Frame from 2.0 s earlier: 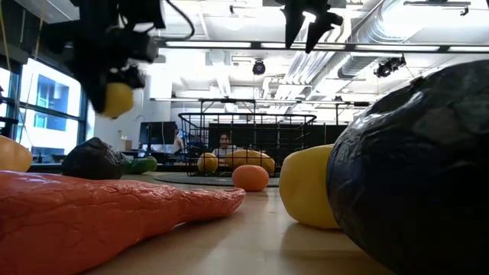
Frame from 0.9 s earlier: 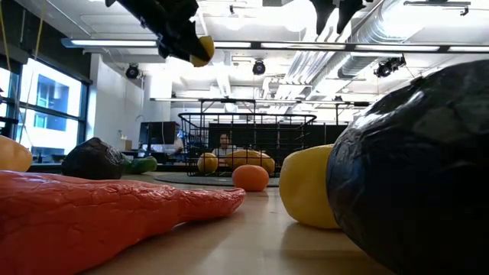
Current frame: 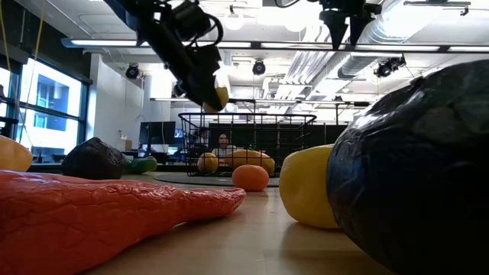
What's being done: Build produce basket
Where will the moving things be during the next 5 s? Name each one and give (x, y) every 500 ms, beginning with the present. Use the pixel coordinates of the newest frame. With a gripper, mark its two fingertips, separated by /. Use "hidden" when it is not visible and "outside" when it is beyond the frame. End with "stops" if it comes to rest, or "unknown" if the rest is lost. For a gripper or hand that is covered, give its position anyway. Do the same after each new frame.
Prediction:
yellow lemon: (215, 99) (214, 158) (212, 163) stops
robot's left gripper: (215, 112)/(221, 111) (212, 119)/(220, 119) (214, 98)/(224, 96) (202, 77)/(207, 71) (197, 77)/(199, 68) (186, 62)/(186, 50) (179, 53)/(178, 40) (178, 53)/(178, 41) (178, 53)/(178, 41) (178, 54)/(178, 43) (177, 56)/(177, 47)
robot's right gripper: (335, 51)/(351, 47) (337, 52)/(352, 47) (338, 49)/(353, 48) (343, 43)/(363, 46) (371, 74)/(399, 72) (376, 112)/(404, 109) (376, 137)/(405, 136) (385, 156)/(417, 156) (390, 167)/(417, 168) (393, 173)/(407, 173) (375, 154)/(388, 154)

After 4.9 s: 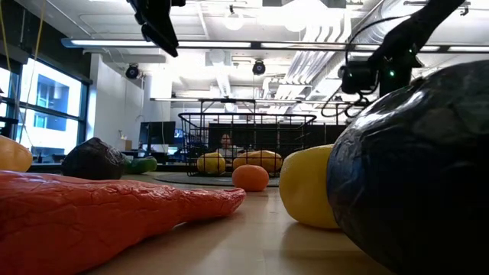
yellow lemon: hidden hidden (320, 74) (306, 60) (282, 36) (267, 22) (264, 24) (260, 25) stops
robot's left gripper: (177, 56)/(177, 47) (177, 56)/(177, 47) (177, 56)/(177, 47) (188, 50)/(189, 41) (210, 28)/(211, 14) (236, 30)/(236, 13) (252, 33)/(252, 16) (258, 28)/(258, 10) (256, 33)/(258, 17) (257, 28)/(258, 19) (258, 28)/(258, 20)
robot's right gripper: (377, 159)/(391, 159) (359, 122)/(371, 121) (326, 86)/(337, 88) (286, 58)/(294, 65) (268, 33)/(274, 41) (262, 16)/(264, 25) (260, 20)/(262, 28) (256, 28)/(257, 37) (254, 24)/(256, 34) (254, 25)/(256, 34) (254, 28)/(258, 40)

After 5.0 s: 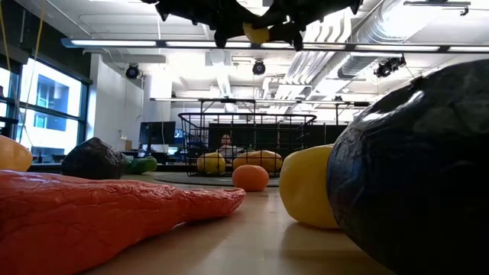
yellow lemon: (258, 27) (241, 60) (219, 88) (217, 116) (212, 121) (202, 160) stops
robot's left gripper: (258, 28)/(258, 20) (241, 60)/(244, 55) (220, 85)/(223, 84) (220, 113)/(222, 113) (214, 119)/(217, 118) (211, 120)/(216, 118) (203, 94)/(208, 89) (189, 74)/(192, 64) (180, 69)/(180, 57) (146, 71)/(133, 55) (140, 69)/(124, 54)
robot's right gripper: (254, 28)/(258, 40) (256, 36)/(265, 50) (259, 43)/(268, 56) (261, 47)/(271, 59) (263, 50)/(272, 61) (266, 55)/(277, 65) (267, 57)/(278, 68) (279, 63)/(288, 76) (281, 45)/(293, 68) (298, 3)/(318, 43) outside

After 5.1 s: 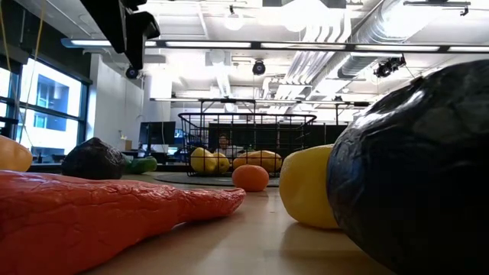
dark avocado: (432, 170) (432, 170) (432, 170) (432, 170) (434, 170) (442, 172) (415, 103) (331, 60) (275, 63) (260, 56) (244, 68)
robot's left gripper: (140, 69)/(124, 54) (139, 69)/(124, 55) (139, 69)/(125, 54) (138, 69)/(124, 54) (138, 69)/(124, 54) (139, 70)/(125, 55) (139, 70)/(125, 54) (150, 71)/(139, 63) (151, 67)/(143, 65) (149, 55)/(146, 54) (146, 66)/(149, 67)
robot's right gripper: outside outside outside outside/(468, 56) (447, 54)/(474, 148) (484, 159)/outside outside (298, 36)/(331, 82) (267, 58)/(295, 81) (251, 54)/(268, 68) (238, 67)/(248, 76)

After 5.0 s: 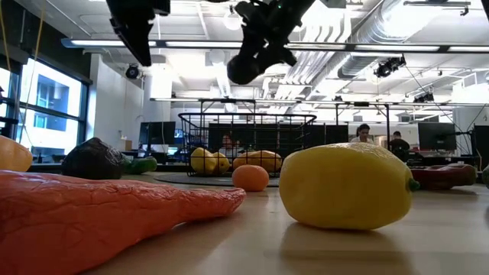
dark avocado: (244, 68) (237, 89) (238, 125) (239, 127) (241, 130) (278, 160) stops
robot's left gripper: (146, 66)/(149, 67) (140, 75)/(148, 74) (135, 79)/(146, 78) (135, 79)/(146, 78) (135, 79)/(146, 78) (136, 80)/(147, 77) (123, 110)/(136, 109) (114, 131)/(126, 133) (109, 150)/(117, 155) (107, 162)/(113, 169) (105, 164)/(108, 169)
robot's right gripper: (238, 67)/(248, 76) (235, 91)/(242, 98) (235, 122)/(242, 127) (234, 127)/(243, 131) (235, 128)/(246, 132) (234, 126)/(248, 132) (236, 108)/(249, 114) (239, 108)/(251, 114) stops

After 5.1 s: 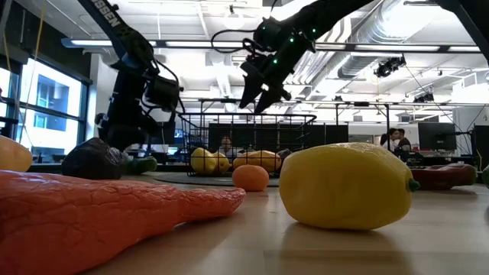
green lime: (120, 163) (141, 118) (187, 75) (211, 70) (222, 106) (235, 160) (237, 163) stops
robot's left gripper: (105, 162)/(109, 166) (136, 120)/(144, 121) (188, 79)/(197, 75) (212, 77)/(221, 72) (216, 108)/(228, 103) (211, 117)/(224, 111) (202, 95)/(214, 84) (164, 81)/(171, 68) (135, 79)/(134, 64) (130, 76)/(125, 61) (130, 76)/(125, 61)
robot's right gripper: (242, 106)/(255, 112) (245, 100)/(259, 106) (256, 92)/(270, 96) (260, 84)/(274, 89) (266, 90)/(281, 94) (269, 91)/(283, 96) (276, 90)/(290, 95) (278, 74)/(293, 86) (271, 55)/(290, 73) (275, 12)/(299, 46) outside/(330, 46)

